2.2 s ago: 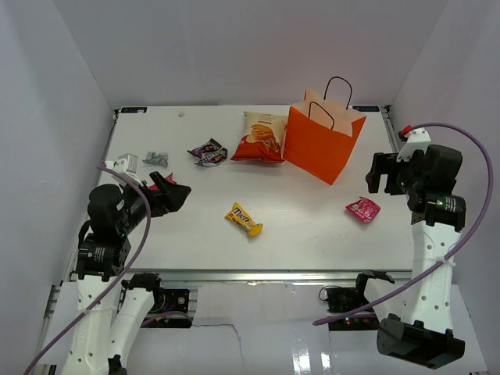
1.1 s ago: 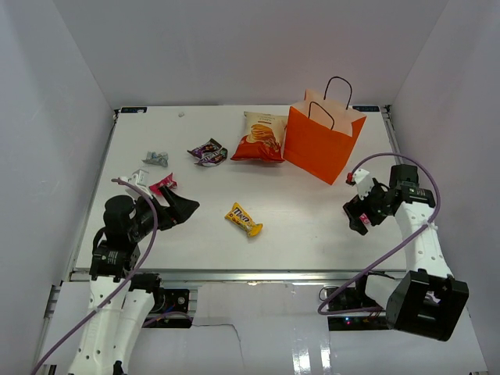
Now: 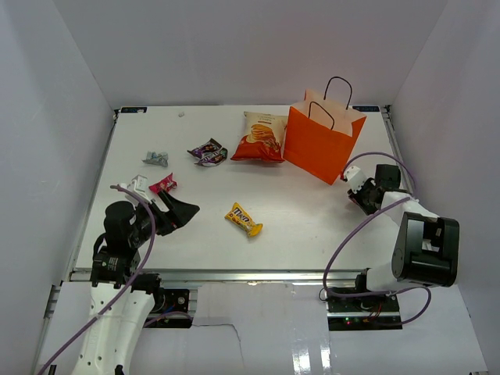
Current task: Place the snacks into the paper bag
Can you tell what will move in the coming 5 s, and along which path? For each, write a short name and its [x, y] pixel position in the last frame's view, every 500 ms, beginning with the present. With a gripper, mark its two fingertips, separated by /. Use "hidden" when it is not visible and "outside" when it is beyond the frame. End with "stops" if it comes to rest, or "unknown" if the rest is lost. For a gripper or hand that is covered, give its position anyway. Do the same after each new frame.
pink candy packet: [362, 202] [362, 171] [356, 133] [347, 112] hidden hidden hidden hidden hidden hidden hidden
yellow M&M's packet: [244, 220] [244, 220] [244, 220] [244, 220] [244, 220] [244, 220] [245, 218] [260, 179] [295, 89] [315, 66] [314, 84]
robot's left gripper: [181, 214]/[197, 206] [181, 215]/[197, 207] [184, 216]/[200, 208] [192, 225]/[204, 212] [199, 233]/[213, 217] [221, 236]/[239, 219] [235, 222]/[243, 214] [251, 188]/[254, 186] [285, 57]/[289, 55] [309, 66]/[312, 64] [304, 81]/[317, 77]
robot's right gripper: [362, 207]/[365, 204] [356, 196]/[357, 196] [359, 118]/[360, 117] [342, 113]/[344, 112] [336, 115]/[349, 109] [357, 163]/[375, 154] [351, 177]/[367, 168] [350, 178]/[365, 168] [349, 178]/[364, 168] stops

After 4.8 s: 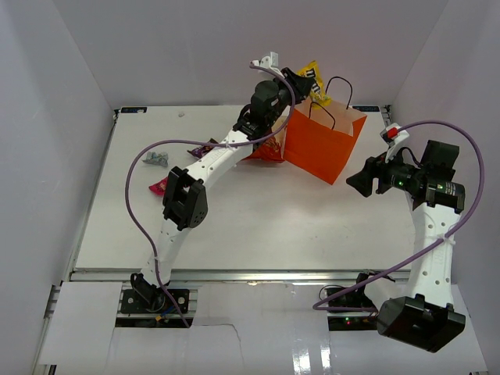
dark snack packet: hidden hidden [212, 158] [212, 158] hidden hidden [207, 165] [260, 102] [331, 86] [340, 96] hidden
robot's left gripper: [307, 80]/[313, 78] [300, 75]/[317, 72] [205, 132]/[230, 130] [171, 206]/[189, 197] [165, 223]/[181, 209] [167, 228]/[182, 214] [171, 232]/[186, 218] [175, 238]/[190, 223] [182, 233]/[197, 220] [185, 233]/[200, 219] [186, 228]/[203, 215]
robot's right gripper: [347, 179]/[362, 170] [343, 182]/[356, 170] [303, 202]/[308, 182] [224, 192]/[221, 172] [207, 180]/[205, 161] [206, 171]/[207, 161] [207, 174]/[207, 173] [241, 105]/[241, 104] [332, 90]/[332, 90] [338, 98]/[339, 97] [330, 105]/[339, 99]

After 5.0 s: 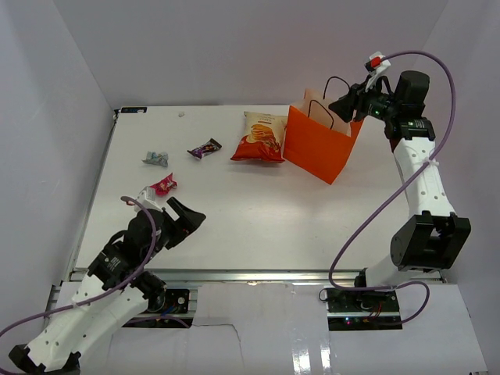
red candy packet: [163, 184] hidden hidden [163, 184] [164, 184] [169, 179] [228, 193] [268, 206] [278, 203] [284, 198] [319, 125]
robot's left gripper: [186, 228]/[203, 215] [176, 206]/[197, 190] [163, 206]/[170, 183] [170, 203]/[168, 180] [166, 194]/[165, 183] [167, 186]/[168, 183] [225, 193]/[227, 192] [267, 214]/[268, 214] [273, 208]/[275, 208] [272, 207]/[280, 207] [241, 183]/[253, 193]
robot's right gripper: [330, 105]/[339, 99] [358, 132]/[375, 119] [344, 177]/[356, 164] [340, 181]/[352, 169] [340, 182]/[351, 168] [338, 183]/[347, 166] [297, 201]/[300, 186] [273, 186]/[280, 178] [275, 202]/[281, 196] [276, 200]/[276, 200] [298, 142]/[298, 142]

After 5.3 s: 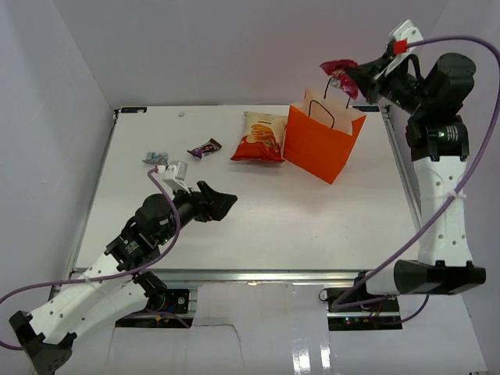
red candy packet: [341, 77] [337, 99] hidden hidden hidden hidden hidden hidden hidden hidden hidden
silver-blue snack packet: [156, 159] [156, 159] hidden [158, 158] [161, 157] [163, 160] [203, 190] [240, 213] [249, 216] [251, 214] [258, 209]
robot's left gripper: [216, 194]/[235, 195] [201, 197]/[224, 190] [167, 188]/[182, 169] [151, 166]/[158, 145] [151, 164]/[157, 149] [159, 160]/[160, 157] [204, 190]/[205, 189] [244, 214]/[245, 214] [251, 212]/[252, 211] [252, 212]/[254, 212] [249, 212]/[256, 210]
robot's right gripper: [347, 69]/[347, 69] [342, 94]/[344, 93] [348, 107]/[361, 98] [336, 164]/[346, 153] [336, 164]/[345, 153] [337, 157]/[346, 144] [296, 184]/[301, 167] [252, 194]/[262, 182] [247, 204]/[256, 196] [249, 202]/[251, 200] [252, 201]/[252, 201]

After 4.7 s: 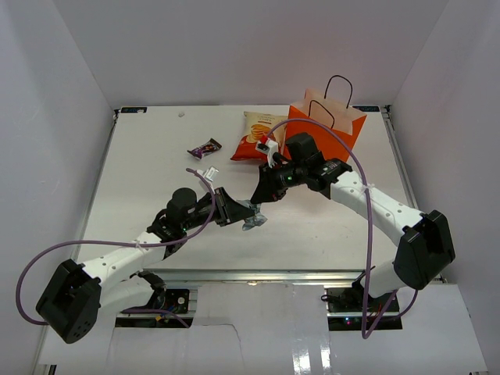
silver-blue snack packet: [252, 215] [262, 204] [282, 139] [319, 113] [333, 121] hidden hidden hidden hidden hidden hidden
purple and brown candy packet: [205, 148] [205, 148] [205, 148] [205, 148] [205, 148] [205, 148] [205, 148] [209, 153] [222, 176] [243, 206] [247, 213]
robot's left gripper: [252, 212]/[254, 212] [248, 210]/[256, 209] [237, 194]/[247, 197] [229, 203]/[243, 200] [198, 189]/[212, 173] [190, 161]/[201, 142] [194, 156]/[201, 143] [198, 159]/[199, 156] [205, 177]/[207, 175] [234, 211]/[235, 210] [239, 217]/[240, 216]
robot's right gripper: [250, 201]/[251, 201] [257, 189]/[257, 189] [283, 122]/[283, 121] [345, 66]/[345, 65] [336, 95]/[352, 88] [349, 137]/[363, 124] [346, 149]/[359, 136] [342, 155]/[351, 135] [300, 214]/[293, 181] [252, 235]/[240, 208] [251, 225]/[245, 205]

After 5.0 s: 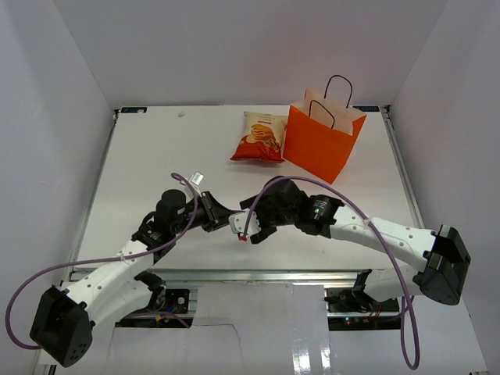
purple and brown candy packet: [247, 213] hidden [287, 120] [344, 66] hidden hidden hidden hidden hidden hidden hidden
cream and red chips bag: [261, 138] [261, 138] [261, 138] [261, 138] [261, 138] [261, 138] [261, 138] [261, 138] [262, 138] [259, 144] [255, 158]
robot's left gripper: [239, 217]/[240, 216] [236, 217]/[242, 212] [213, 188]/[225, 186] [215, 206]/[227, 201] [216, 209]/[228, 205] [226, 176]/[245, 169] [228, 139]/[244, 131] [234, 144]/[249, 137] [237, 151]/[250, 144] [243, 162]/[246, 160] [239, 182]/[239, 182]
robot's right gripper: [251, 225]/[245, 205] [251, 218]/[250, 213] [275, 159]/[276, 153] [347, 78]/[351, 74] [329, 108]/[342, 96] [346, 131]/[362, 117] [333, 169]/[345, 153] [331, 174]/[342, 159] [331, 174]/[342, 160] [331, 175]/[341, 160] [330, 179]/[340, 164]

